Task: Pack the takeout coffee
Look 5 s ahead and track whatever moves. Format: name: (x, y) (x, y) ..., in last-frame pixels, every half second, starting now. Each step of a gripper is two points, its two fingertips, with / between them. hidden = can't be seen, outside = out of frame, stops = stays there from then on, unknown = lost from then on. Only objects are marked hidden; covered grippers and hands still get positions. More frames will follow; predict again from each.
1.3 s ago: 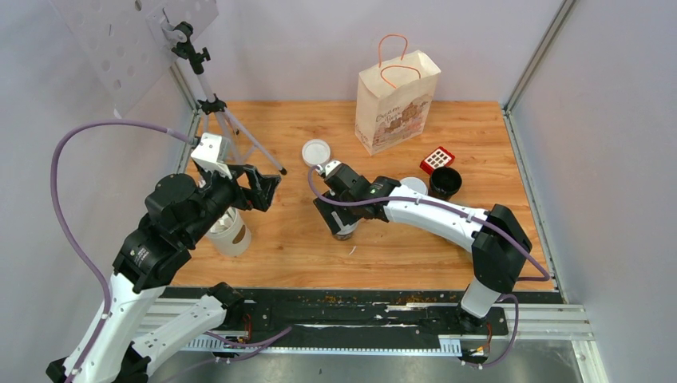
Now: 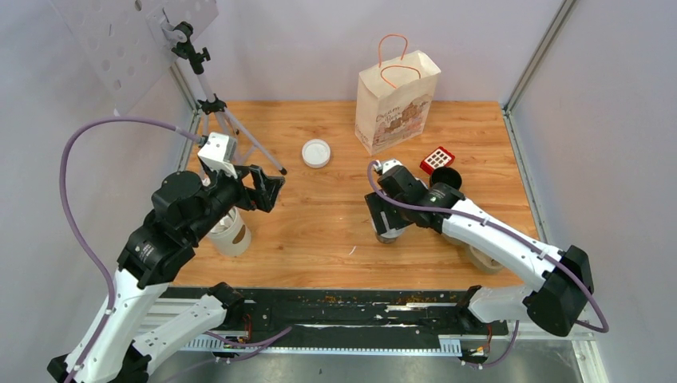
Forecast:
dark coffee cup with white lid: (388, 227) (398, 227) (408, 227) (419, 227) stops
paper bag with orange handles: (396, 103) (396, 103) (396, 103) (396, 103) (396, 103) (396, 103) (396, 103) (396, 103) (396, 103) (390, 112) (383, 128)
robot's left gripper: (253, 168)/(284, 177) (257, 168)/(288, 177) (260, 169)/(291, 178) (263, 172)/(293, 181) (284, 170)/(313, 180) (290, 177)/(316, 190) (287, 188)/(313, 201) (289, 189)/(313, 202) (291, 190)/(316, 202) (285, 187)/(312, 197) (274, 170)/(305, 177)
robot's right gripper: (378, 225)/(403, 215) (403, 226)/(430, 222) (404, 224)/(435, 220) (399, 205)/(431, 201) (387, 159)/(420, 152) (381, 99)/(411, 89) (403, 67)/(433, 62) (394, 78)/(417, 59) (397, 79)/(409, 64) (396, 72)/(396, 71) (397, 86)/(397, 85)

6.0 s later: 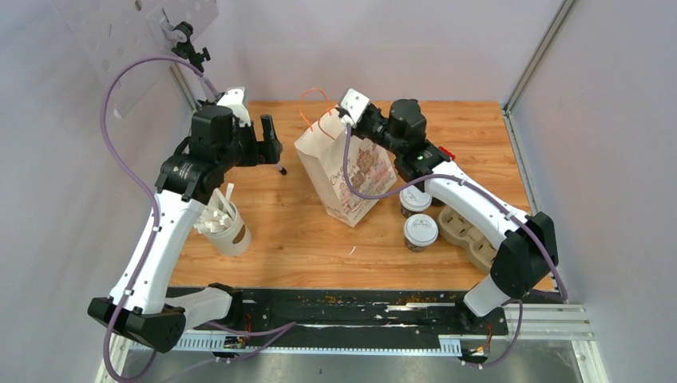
paper bag with orange handles: (346, 167) (347, 171) (347, 176) (348, 180) (347, 181) (345, 183) (340, 180) (335, 181) stops
robot's left gripper: (249, 148)/(280, 146) (249, 149)/(277, 146) (266, 158)/(289, 155) (285, 168)/(300, 164) (297, 166)/(304, 163) (302, 165)/(302, 165) (298, 156)/(298, 156) (284, 154)/(299, 154) (270, 161)/(296, 162) (271, 173)/(297, 174) (271, 173)/(297, 175)
robot's right gripper: (339, 106)/(339, 105) (336, 101)/(336, 100) (345, 147)/(347, 144) (337, 162)/(338, 160) (333, 169)/(333, 166) (333, 175)/(342, 157) (354, 190)/(379, 162) (404, 179)/(439, 184) (462, 211)/(489, 230) (470, 219)/(493, 236) (470, 221)/(490, 236)

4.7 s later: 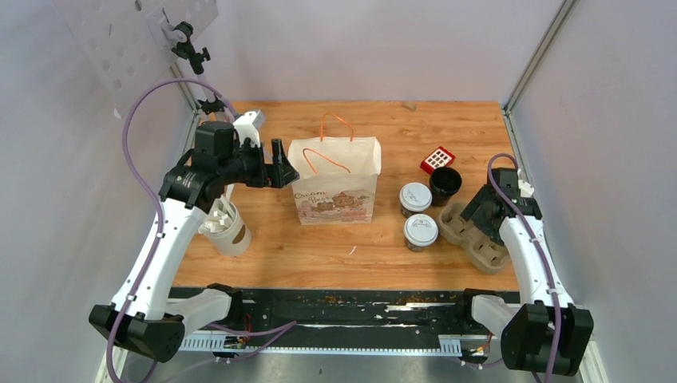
brown pulp cup carrier: (475, 236) (475, 236) (475, 236) (475, 236) (476, 234) (476, 233) (475, 234) (479, 226) (471, 192) (448, 150) (364, 124)
robot's left gripper: (271, 173)/(297, 174) (272, 174)/(297, 176) (272, 176)/(297, 177) (271, 176)/(297, 177) (271, 176)/(297, 177) (271, 176)/(297, 177) (271, 176)/(297, 177) (270, 176)/(296, 177) (268, 176)/(294, 177) (268, 167)/(295, 167) (266, 156)/(292, 157)
robot's right gripper: (469, 220)/(492, 237) (469, 225)/(488, 239) (468, 228)/(485, 240) (471, 229)/(482, 238) (476, 226)/(487, 235) (475, 227)/(488, 236) (473, 228)/(486, 237) (479, 221)/(491, 229) (490, 193)/(502, 202) (444, 142)/(457, 147) (364, 119)/(374, 122)

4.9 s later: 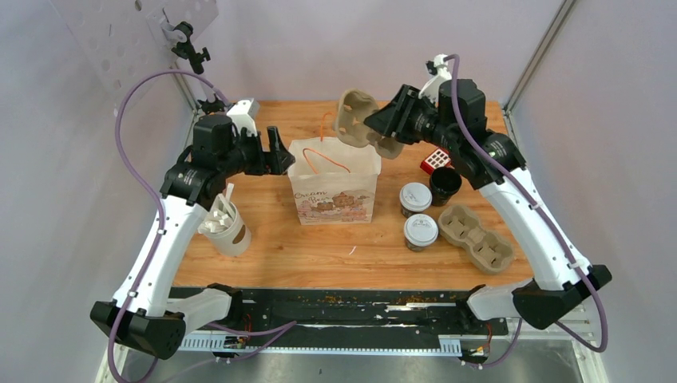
brown pulp cup carrier: (368, 124) (343, 126) (335, 132) (337, 139) (340, 142) (341, 149) (342, 153) stops
robot's left gripper: (266, 157)/(292, 158) (270, 155)/(288, 153) (283, 151)/(291, 151) (292, 156)/(295, 156) (287, 146)/(298, 146) (284, 148)/(296, 148) (284, 152)/(295, 150) (290, 152)/(300, 151) (289, 150)/(300, 150) (292, 146)/(301, 142) (303, 151)/(310, 148)
robot's right gripper: (368, 120)/(378, 123) (340, 120)/(349, 124) (335, 129)/(344, 133) (337, 136)/(346, 141) (339, 138)/(348, 144) (340, 148)/(351, 153) (339, 156)/(350, 159) stops

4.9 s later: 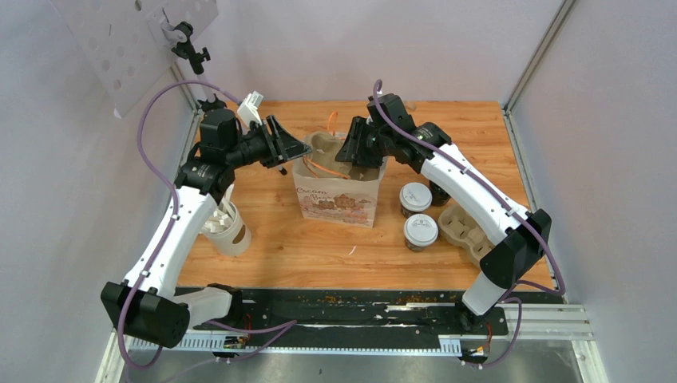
paper bag with orange handles: (340, 181) (340, 181) (340, 181) (341, 181) (340, 183) (340, 183) (340, 185) (340, 189) (341, 193) (349, 195) (352, 196)
brown pulp cup carrier: (342, 158) (342, 158) (343, 158) (344, 160) (342, 164) (342, 164) (342, 165) (342, 166) (342, 168) (346, 173) (350, 182)
robot's left gripper: (302, 151)/(309, 148) (304, 153)/(309, 151) (302, 161)/(307, 160) (303, 175)/(308, 174) (287, 149)/(297, 149) (294, 154)/(305, 168) (300, 147)/(308, 163) (308, 151)/(309, 153) (307, 166)/(307, 166) (309, 171)/(314, 186) (286, 164)/(296, 169)
robot's right gripper: (339, 158)/(350, 162) (339, 160)/(350, 163) (339, 159)/(351, 163) (340, 161)/(352, 164) (340, 165)/(352, 168) (340, 166)/(352, 168) (339, 167)/(351, 169) (338, 167)/(350, 170) (339, 167)/(351, 170) (343, 171)/(355, 173) (345, 181)/(358, 182)

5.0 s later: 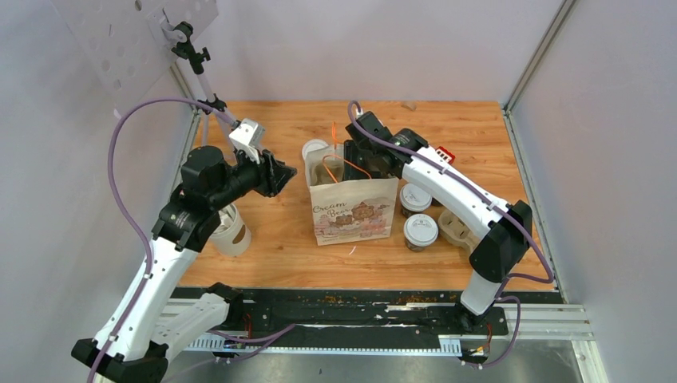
robot's left gripper: (286, 164)/(296, 169) (280, 172)/(294, 177) (273, 168)/(300, 176) (280, 165)/(304, 170) (284, 177)/(303, 180) (292, 177)/(305, 179) (305, 178)/(305, 178) (298, 175)/(298, 175) (295, 171)/(295, 171) (286, 165)/(304, 170) (275, 166)/(302, 173)
robot's right gripper: (345, 182)/(358, 182) (344, 184)/(364, 184) (342, 170)/(364, 171) (351, 155)/(379, 150) (389, 180)/(424, 172) (405, 212)/(440, 210) (414, 213)/(449, 215) (409, 215)/(440, 216) (408, 219)/(440, 220) (408, 222)/(438, 222) (409, 226)/(438, 225)

